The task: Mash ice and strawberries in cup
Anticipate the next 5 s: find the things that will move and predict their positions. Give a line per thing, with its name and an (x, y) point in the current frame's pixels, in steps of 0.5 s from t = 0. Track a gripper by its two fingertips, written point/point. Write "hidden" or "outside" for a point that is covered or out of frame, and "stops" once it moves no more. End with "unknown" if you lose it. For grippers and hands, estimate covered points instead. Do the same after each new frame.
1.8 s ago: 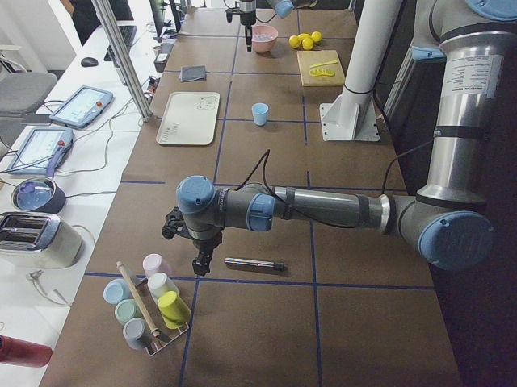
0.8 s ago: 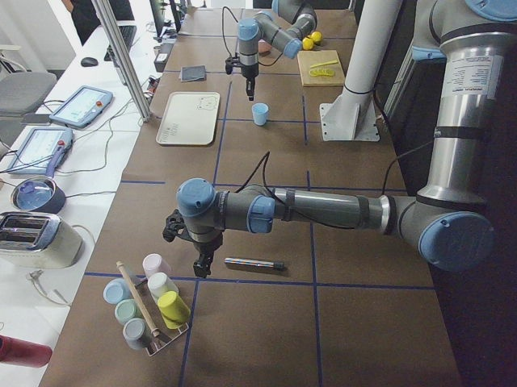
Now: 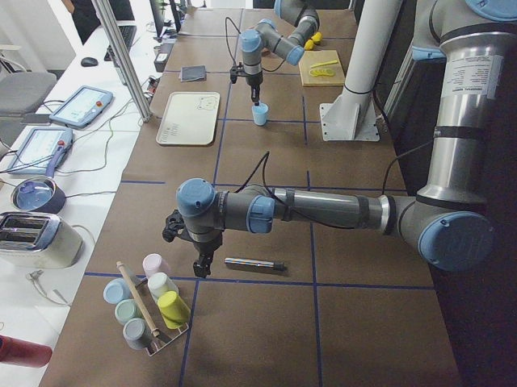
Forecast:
robot's left gripper: (207, 273)/(219, 246) (207, 273)/(219, 246) (207, 272)/(218, 245) (207, 271)/(218, 245) (203, 267)/(215, 241) (216, 243)/(223, 219) (235, 219)/(237, 197) (251, 215)/(251, 195) (255, 223)/(255, 203) (253, 225)/(253, 207) (252, 225)/(252, 209)
robot's right gripper: (258, 107)/(258, 104) (259, 108)/(259, 105) (260, 110)/(260, 104) (259, 111)/(261, 99) (254, 98)/(256, 87) (243, 60)/(244, 52) (239, 35)/(238, 27) (240, 25)/(238, 18) stops

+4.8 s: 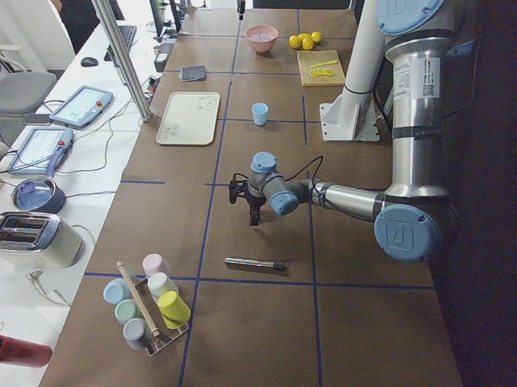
robot's left gripper: (252, 225)/(252, 208) (252, 225)/(252, 210) (253, 224)/(253, 210) (253, 219)/(253, 213) (251, 211)/(250, 205) (236, 177)/(236, 171) (238, 131)/(236, 126) (248, 108)/(247, 103) (254, 105)/(252, 100) (257, 106)/(255, 101) (257, 107)/(256, 100)
robot's right gripper: (242, 22)/(241, 16) (242, 22)/(240, 15) (243, 22)/(241, 15) (243, 22)/(241, 15) (247, 20)/(246, 13) (256, 12)/(253, 5) (261, 7)/(258, 1) stops

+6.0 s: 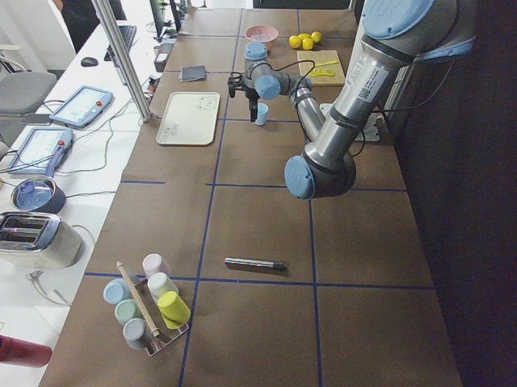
steel muddler with black tip: (254, 264) (254, 264) (254, 264) (254, 264) (254, 264) (254, 264) (254, 264) (254, 264) (254, 264) (252, 258) (249, 252)
robot's left gripper: (252, 122)/(251, 107) (234, 158)/(237, 141) (227, 216)/(234, 195) (228, 257)/(234, 234) (230, 275)/(234, 252) (231, 277)/(234, 253) (237, 275)/(241, 252) (239, 276)/(243, 252) (241, 274)/(245, 252) (242, 273)/(246, 257) (242, 264)/(244, 257)

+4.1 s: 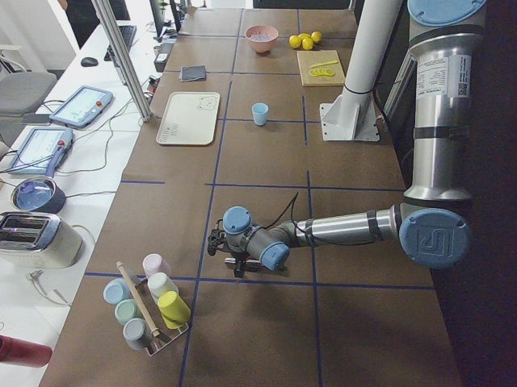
steel muddler with black tip: (254, 264) (252, 257) (249, 251) (240, 226) (225, 179) (228, 144) (237, 112) (245, 93) (252, 86) (254, 87) (256, 89)
robot's left gripper: (241, 274)/(245, 252) (242, 272)/(246, 258) (242, 262)/(244, 255) (228, 229)/(231, 222) (210, 179)/(214, 173) (217, 142)/(221, 137) (231, 111)/(234, 107) (234, 86)/(237, 81) (243, 80)/(246, 76) (254, 79)/(257, 75) (251, 83)/(255, 79)

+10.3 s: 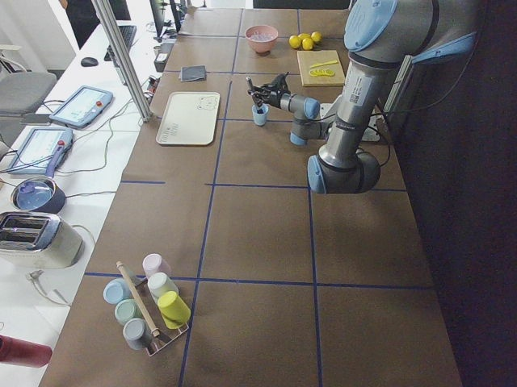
steel muddler with black tip: (254, 96) (252, 83) (250, 70) (246, 65) (233, 91) (224, 120) (234, 156) (244, 193) (253, 227) (260, 252) (257, 255)
robot's left gripper: (248, 92)/(252, 88) (248, 85)/(252, 81) (246, 67)/(250, 63) (238, 56)/(242, 51) (217, 85)/(221, 79) (212, 121)/(214, 114) (218, 163)/(219, 156) (229, 199)/(229, 191) (242, 234)/(243, 227) (248, 256)/(250, 249) (246, 267)/(247, 260)

